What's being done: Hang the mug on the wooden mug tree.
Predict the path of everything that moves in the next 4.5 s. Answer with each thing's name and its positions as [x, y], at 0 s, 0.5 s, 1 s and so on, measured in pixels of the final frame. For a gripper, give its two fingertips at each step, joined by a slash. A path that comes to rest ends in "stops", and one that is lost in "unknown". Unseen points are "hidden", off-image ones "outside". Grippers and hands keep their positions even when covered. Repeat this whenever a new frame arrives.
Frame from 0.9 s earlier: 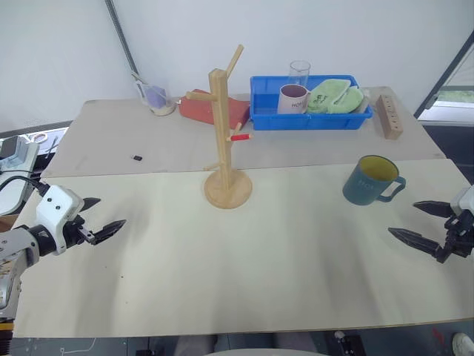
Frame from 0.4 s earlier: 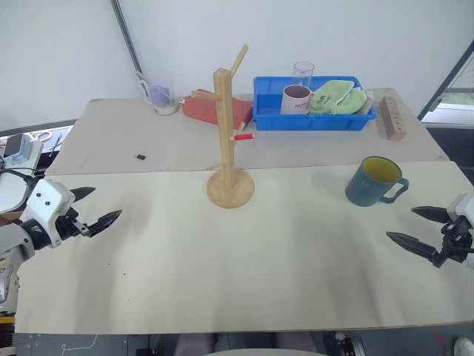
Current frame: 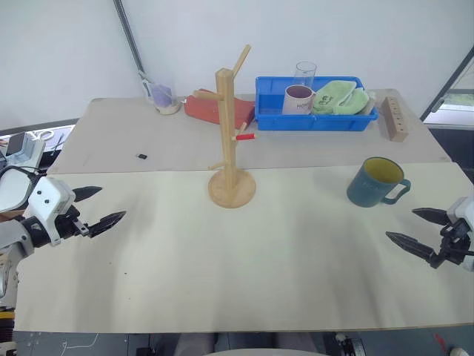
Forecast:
teal mug with yellow interior: [373, 181] [373, 181] [373, 181] [373, 181] [373, 181] [368, 185] [303, 165] [264, 162] [247, 162] [238, 160]
left gripper: [102, 188]/[127, 211] [230, 159]/[236, 202] [297, 180]/[295, 226] [302, 178]/[301, 225] [307, 176]/[306, 223] [287, 162]/[292, 206] [205, 165]/[217, 201] [182, 158]/[199, 193] [191, 154]/[206, 190] [196, 145]/[212, 182]
right gripper: [412, 211]/[385, 233] [421, 208]/[386, 224] [407, 205]/[393, 197] [402, 201]/[390, 197] [393, 191]/[384, 191] [391, 184]/[385, 187] [316, 142]/[314, 147] [269, 130]/[268, 136] [249, 129]/[249, 135] [243, 131]/[244, 136]

